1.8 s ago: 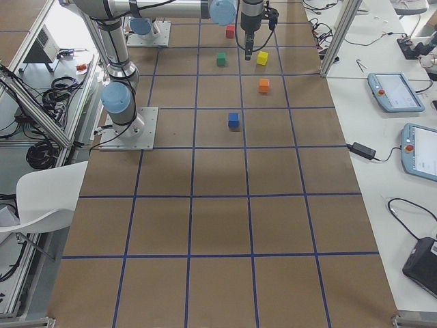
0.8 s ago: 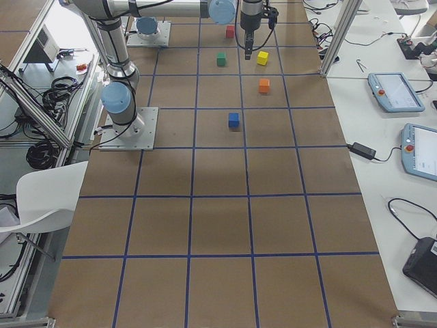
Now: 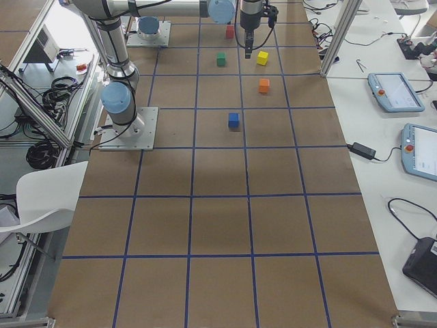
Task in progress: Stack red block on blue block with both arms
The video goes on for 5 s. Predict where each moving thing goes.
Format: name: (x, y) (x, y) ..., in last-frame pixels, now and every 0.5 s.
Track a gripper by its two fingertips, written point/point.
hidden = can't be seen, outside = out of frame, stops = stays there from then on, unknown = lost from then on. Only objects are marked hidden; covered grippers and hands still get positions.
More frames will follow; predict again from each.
red block: (230, 31) (230, 32) (230, 32) (231, 34) (232, 38) (233, 42) (230, 58) (228, 71) (227, 76) stops
robot's left gripper: (230, 16)/(229, 23) (229, 25)/(227, 32) (231, 27)/(229, 35) (234, 23)/(232, 28) (238, 12)/(237, 18) (237, 34)/(237, 39) (232, 56)/(232, 62) (230, 68)/(231, 74) (229, 70)/(229, 77) (243, 42)/(244, 51) (248, 14)/(249, 23)
robot's right gripper: (248, 44)/(248, 58) (249, 43)/(249, 57) (249, 44)/(249, 58) (250, 44)/(249, 58) (251, 44)/(251, 58) (251, 44)/(251, 58) (250, 45)/(250, 59) (250, 45)/(249, 59) (250, 45)/(250, 59) (247, 46)/(247, 60) (236, 51)/(235, 64)

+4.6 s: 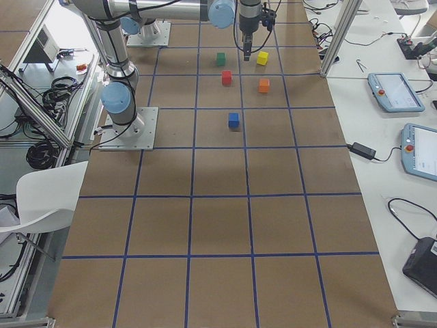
red block: (227, 78) (227, 78) (227, 78) (227, 78) (226, 78) (226, 78) (229, 82) (231, 85) (233, 101) (234, 107) (234, 111)
robot's left gripper: (246, 36)/(247, 44) (246, 10)/(248, 18) outside/(241, 8) outside/(239, 5) outside/(235, 5) stops
robot's right gripper: (245, 48)/(244, 61) (234, 53)/(233, 66) (231, 64)/(230, 77) (229, 68)/(228, 79) (228, 71)/(227, 82) (229, 74)/(228, 81) (232, 73)/(232, 79) (234, 82)/(234, 90) (235, 99)/(235, 107) (238, 108)/(238, 116) (238, 108)/(239, 116)

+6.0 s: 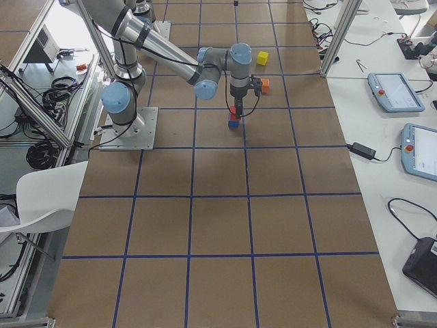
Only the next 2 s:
robot's right gripper: (238, 105)/(238, 118) (247, 93)/(248, 107) (246, 68)/(246, 83) (246, 57)/(246, 72) (247, 57)/(246, 71)

